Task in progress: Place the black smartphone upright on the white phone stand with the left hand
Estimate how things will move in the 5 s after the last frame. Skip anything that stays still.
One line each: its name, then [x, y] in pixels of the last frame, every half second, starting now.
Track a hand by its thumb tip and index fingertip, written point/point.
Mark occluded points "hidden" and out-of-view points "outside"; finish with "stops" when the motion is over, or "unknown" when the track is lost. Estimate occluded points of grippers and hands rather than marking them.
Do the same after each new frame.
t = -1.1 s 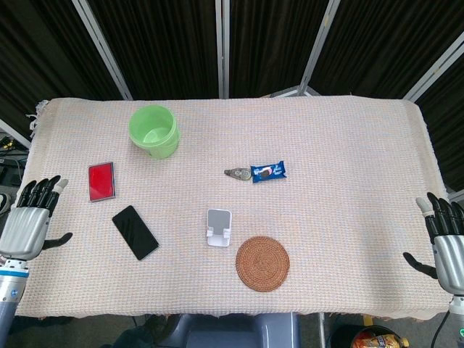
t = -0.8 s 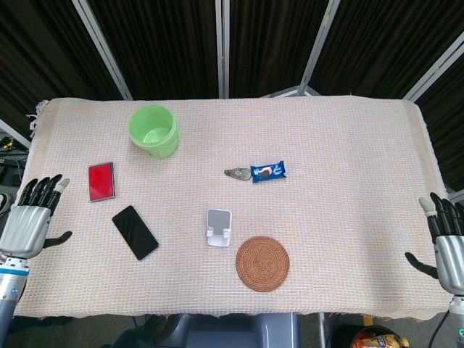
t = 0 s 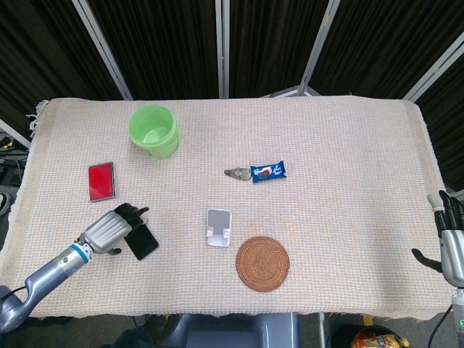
black smartphone: [136, 233] [136, 233] [136, 233] [137, 220] [186, 199] [207, 203] [212, 205] [215, 209] [218, 211] stops
left robot hand: [120, 251]/[147, 220] [127, 251]/[153, 223] [127, 250]/[150, 226] [128, 238]/[152, 214] [174, 211]/[205, 216] [190, 212]/[225, 220] [196, 211]/[230, 220] [200, 214]/[232, 223] [203, 216]/[240, 228] [204, 217]/[253, 233] [188, 198]/[239, 206]
right robot hand: [413, 250]/[429, 196] [412, 249]/[428, 195] [410, 250]/[426, 195] [410, 250]/[427, 196] [413, 251]/[432, 195] [420, 251]/[442, 195] [424, 251]/[447, 195] stops

